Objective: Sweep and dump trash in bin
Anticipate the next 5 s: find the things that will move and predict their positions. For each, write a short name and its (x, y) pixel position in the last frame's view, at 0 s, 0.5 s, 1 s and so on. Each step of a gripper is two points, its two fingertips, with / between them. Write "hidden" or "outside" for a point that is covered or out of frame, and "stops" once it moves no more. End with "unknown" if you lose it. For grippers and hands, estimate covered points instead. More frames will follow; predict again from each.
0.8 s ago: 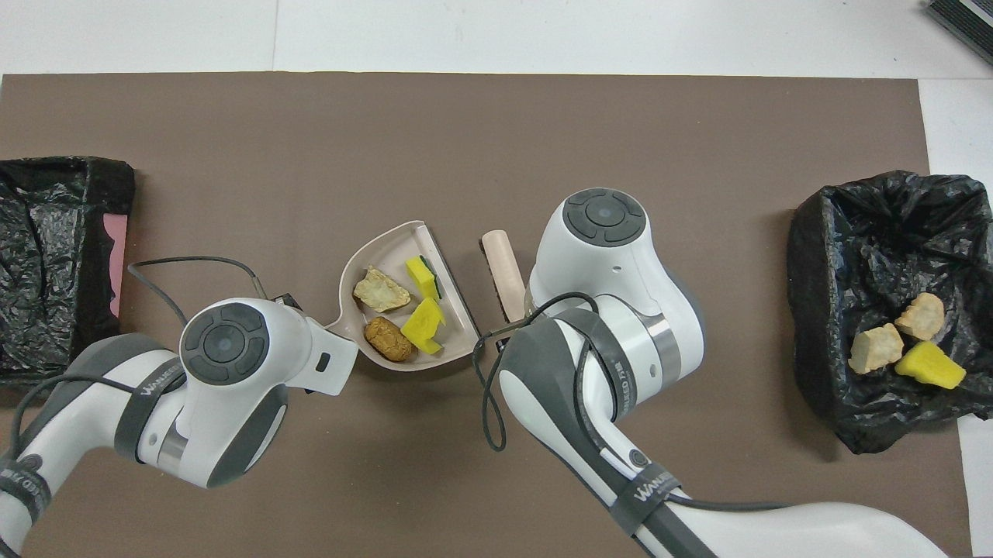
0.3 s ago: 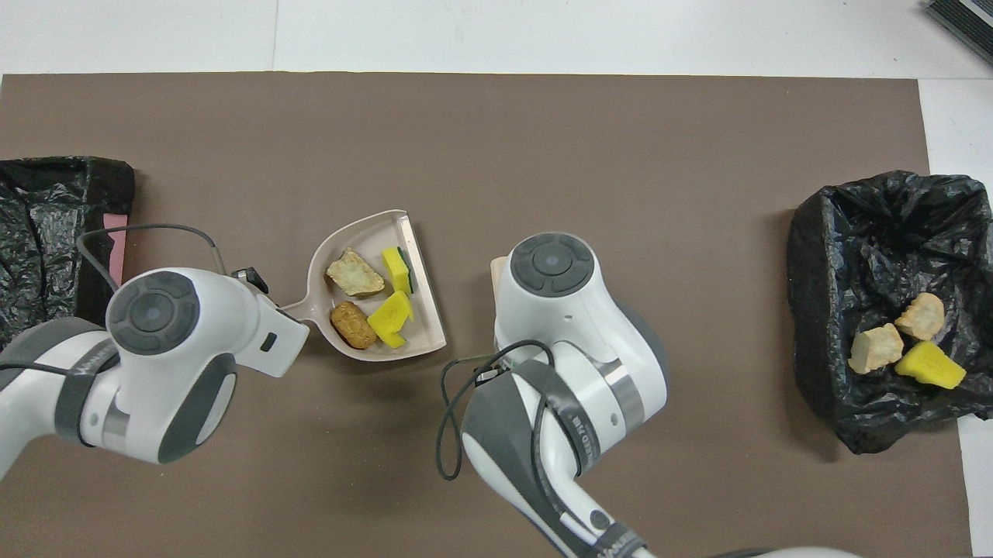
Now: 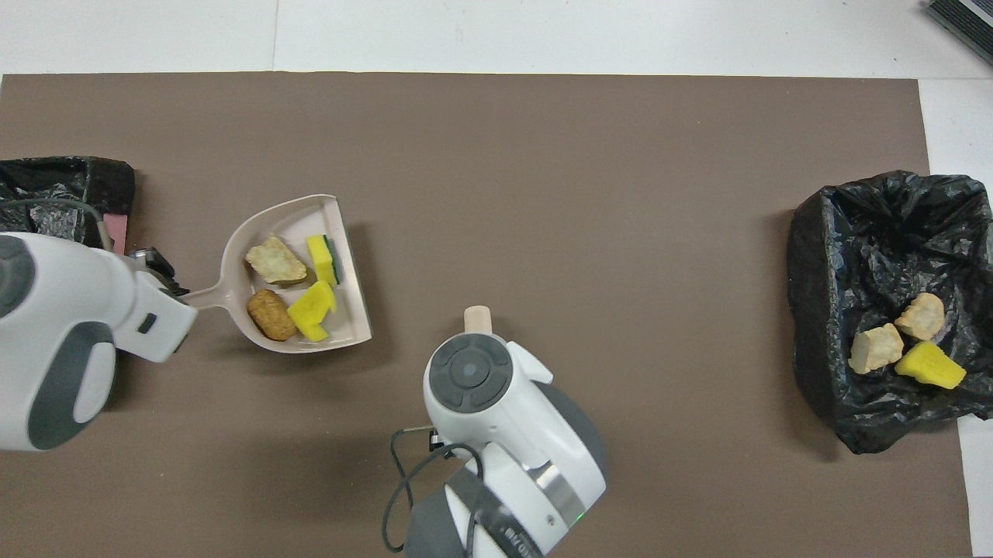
beige dustpan: (289, 277) (96, 248) hidden hidden hidden hidden hidden (125, 180) (255, 165) (361, 155) (407, 156)
beige hand brush: (481, 401) (448, 440) stops
brown nugget: (270, 315) (88, 295) hidden hidden hidden (9, 327) (20, 340) (28, 349) stops
pale bread chunk: (276, 262) (82, 236) hidden hidden hidden (60, 259) stops
yellow and green sponge piece: (323, 257) (135, 229) hidden hidden hidden hidden hidden hidden hidden hidden hidden
yellow sponge piece: (312, 308) (132, 284) hidden hidden hidden hidden hidden hidden hidden hidden hidden
robot's left gripper: (183, 314)/(178, 294) outside outside outside outside outside outside (46, 264)/(23, 248) (220, 257)/(196, 249) (352, 249)/(329, 247) (416, 239)/(396, 239)
robot's right gripper: (499, 445)/(482, 446) (463, 488)/(446, 489) (467, 482)/(440, 484) (493, 442)/(430, 442) (586, 338)/(523, 339) (683, 270)/(620, 280) (762, 245)/(694, 249) (815, 244)/(743, 246) (901, 240)/(824, 244) (957, 265)/(875, 270) (953, 268)/(872, 272)

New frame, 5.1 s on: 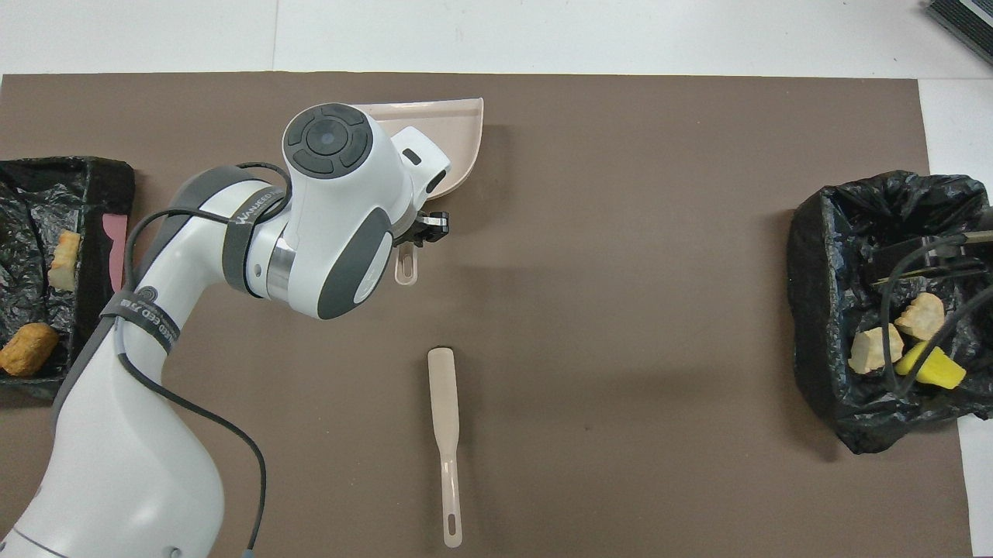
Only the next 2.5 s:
beige dustpan: (411, 157) (420, 178) (425, 189) stops
robot's left gripper: (416, 239)/(397, 240) (429, 258)/(410, 258) (437, 248)/(380, 249) (312, 198)/(240, 195) (100, 214)/(10, 203) outside

